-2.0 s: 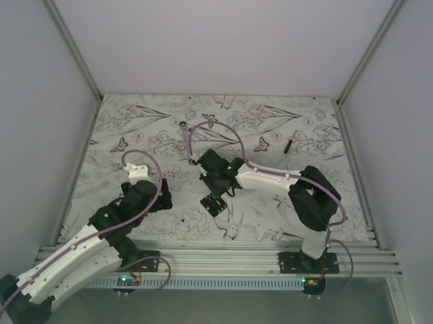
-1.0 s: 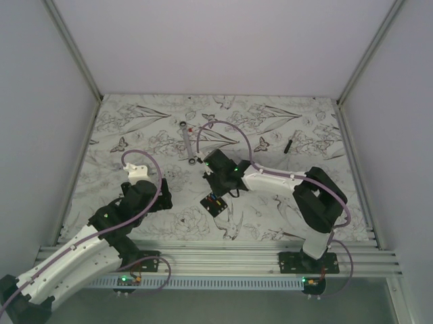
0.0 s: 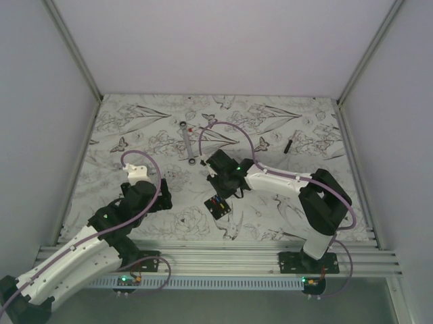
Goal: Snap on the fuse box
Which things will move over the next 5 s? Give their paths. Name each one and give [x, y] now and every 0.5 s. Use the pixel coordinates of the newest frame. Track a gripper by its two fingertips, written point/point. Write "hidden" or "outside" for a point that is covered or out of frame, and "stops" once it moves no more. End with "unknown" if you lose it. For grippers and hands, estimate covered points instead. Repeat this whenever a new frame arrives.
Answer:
small red fuse: [190, 130] [190, 130] [190, 130] [190, 130] [190, 130] [190, 130] hidden hidden [190, 130] [192, 133] [197, 141]
robot's left gripper: [145, 197]/[170, 194] [145, 197]/[170, 194] [145, 197]/[170, 194] [146, 197]/[170, 194] [150, 196]/[174, 193] [169, 172]/[193, 170] [188, 142]/[201, 141] [188, 131]/[193, 130] [190, 127]/[195, 126] [192, 130]/[195, 129] [201, 144]/[204, 144]
robot's right gripper: [220, 197]/[222, 196] [221, 198]/[221, 198] [221, 197]/[221, 197] [219, 196]/[221, 194] [214, 182]/[223, 176] [242, 179]/[259, 174] [248, 179]/[269, 175] [245, 180]/[266, 176] stops

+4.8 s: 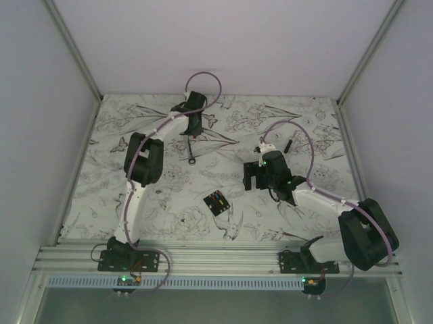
small red fuse: [194, 136] [203, 150] [211, 164] [216, 173] [216, 173] hidden hidden hidden hidden hidden hidden
robot's left gripper: [196, 136]/[199, 136] [211, 161]/[213, 161] [221, 171]/[226, 171] [189, 175]/[201, 173] [166, 186]/[186, 178] stops
robot's right gripper: [244, 181]/[264, 177] [244, 180]/[264, 176] [243, 180]/[263, 176] [231, 180]/[247, 171] [217, 173]/[226, 164] [213, 177]/[219, 168] [212, 178]/[216, 172] stops

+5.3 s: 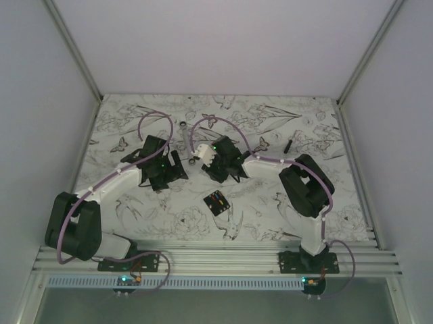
robot's left gripper: [169, 187]/[187, 178] [173, 185]/[189, 175] [170, 183]/[186, 172] [158, 183]/[177, 172] [156, 184]/[176, 173] [156, 184]/[176, 173] [157, 184]/[177, 173] [163, 186]/[182, 174] [181, 179]/[198, 178] [202, 173]/[211, 178] [213, 175]/[219, 182]
robot's right gripper: [212, 179]/[214, 175] [215, 182]/[216, 179] [207, 177]/[212, 172] [208, 180]/[216, 176] [208, 179]/[216, 176] [209, 178]/[215, 176] [211, 177]/[214, 175] [210, 176]/[214, 174] [232, 175]/[246, 170] [245, 174]/[266, 169] [248, 173]/[270, 169]

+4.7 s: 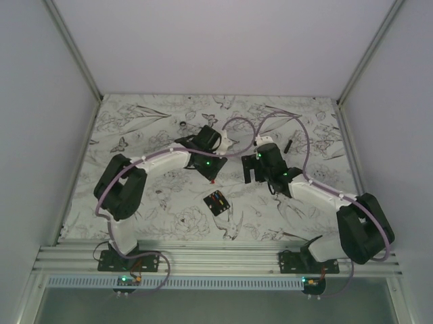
robot's left gripper: [208, 173]/[215, 179] [213, 176]/[218, 182] [212, 180]/[216, 185] [212, 177]/[215, 181] [210, 177]/[215, 181] [211, 178]/[215, 180] [209, 166]/[213, 167] [208, 170]/[213, 170] [211, 170]/[215, 169] stops
robot's right gripper: [246, 174]/[267, 169] [248, 173]/[270, 169] [248, 174]/[270, 169] [248, 174]/[270, 169] [247, 173]/[268, 169] [245, 173]/[265, 169] [229, 178]/[246, 171] [215, 180]/[226, 172] [212, 176]/[218, 171] [212, 175]/[215, 173] [211, 176]/[215, 172]

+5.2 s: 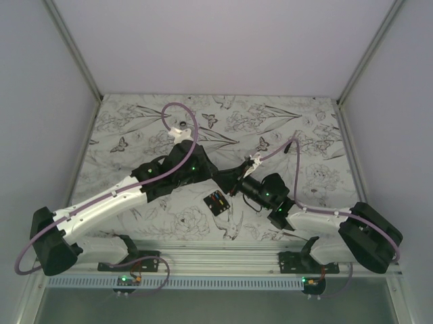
small red fuse: hidden hidden hidden [218, 176] [218, 185] [219, 186] [220, 187] hidden hidden hidden hidden
robot's left gripper: [213, 170]/[217, 169] [213, 171]/[218, 170] [202, 167]/[215, 170] [208, 173]/[214, 181] [215, 181]/[217, 186] [218, 186]/[219, 189] [217, 185]/[218, 186] [201, 178]/[202, 178] [195, 181]/[196, 181] [197, 184]/[198, 184] [207, 191]/[208, 191]
robot's right gripper: [211, 175]/[215, 172] [213, 173]/[213, 173] [217, 169]/[217, 169] [217, 179]/[217, 179] [218, 188]/[218, 188] [218, 191]/[218, 191] [218, 190]/[218, 187] [227, 183]/[230, 181] [234, 198]/[235, 198] [219, 207]/[219, 207] [231, 194]/[237, 192]

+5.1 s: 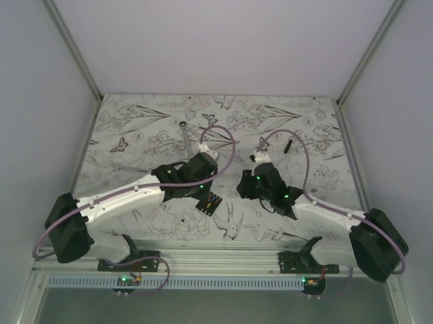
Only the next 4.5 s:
robot's left gripper: [208, 194]/[209, 194] [211, 204]/[212, 205] stops
robot's right gripper: [237, 188]/[245, 187] [256, 185]/[278, 184] [261, 183]/[283, 183] stops

